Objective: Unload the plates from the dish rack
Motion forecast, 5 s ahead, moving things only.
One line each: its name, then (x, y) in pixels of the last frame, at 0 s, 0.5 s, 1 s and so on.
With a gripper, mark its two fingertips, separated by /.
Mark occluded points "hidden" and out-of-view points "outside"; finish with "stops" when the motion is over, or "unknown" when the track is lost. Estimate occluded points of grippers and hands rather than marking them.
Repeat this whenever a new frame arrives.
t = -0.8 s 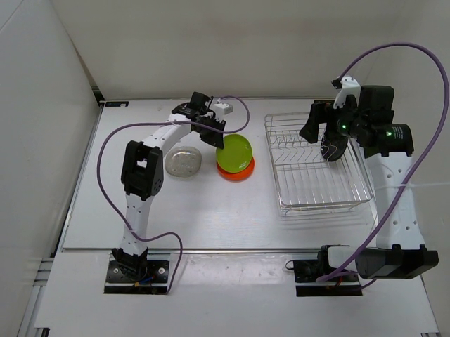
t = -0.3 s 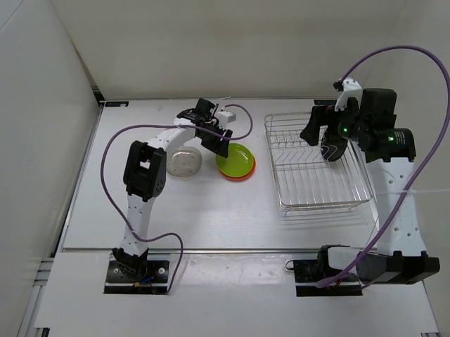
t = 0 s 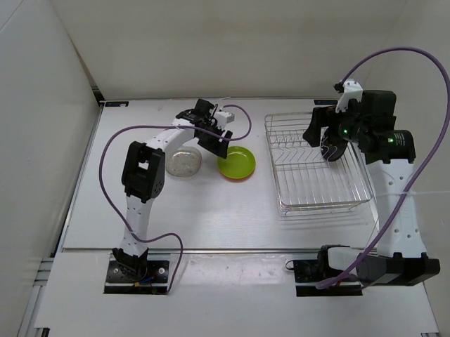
black plate: (334, 143) (334, 143) (334, 143) (334, 143) (334, 143) (335, 143) (336, 142) (337, 142) (343, 138) (330, 134) (313, 130)
robot's left gripper: (214, 151)/(226, 158) (199, 121)/(217, 133) (187, 129)/(206, 141) (187, 128)/(206, 140) (187, 128)/(206, 140) (187, 128)/(206, 140) (186, 127)/(205, 140) (184, 125)/(204, 138) (184, 124)/(204, 137) (186, 125)/(205, 138) (202, 128)/(219, 141)
robot's right gripper: (304, 135)/(330, 131) (329, 144)/(351, 138) (340, 133)/(348, 130) (340, 129)/(348, 126) (345, 131)/(347, 130) (347, 131)/(347, 131) (350, 136)/(350, 136) (350, 138)/(350, 138) (358, 135)/(358, 135) (368, 127)/(368, 127) (352, 121)/(352, 121)

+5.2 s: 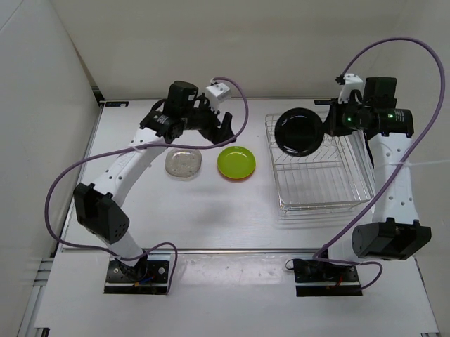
black plate: (299, 132) (281, 140) (276, 142) (272, 145) (257, 146) (230, 144) (234, 151) (236, 158) stops
robot's left gripper: (222, 125)/(236, 139) (249, 134)/(261, 148) (253, 129)/(264, 142) (261, 137)/(261, 138) (238, 147)/(239, 148) (219, 144)/(220, 144) (222, 145)/(225, 147) (219, 148)/(229, 153) (210, 140)/(227, 148) (140, 113)/(164, 116) (96, 129)/(120, 127)
robot's right gripper: (322, 128)/(322, 128) (301, 133)/(301, 133) (297, 134)/(297, 134) (297, 136)/(297, 136) (294, 136)/(314, 130) (295, 138)/(316, 132) (295, 138)/(316, 132) (296, 138)/(317, 131) (302, 139)/(325, 134) (334, 128)/(362, 129) (357, 134)/(386, 139)

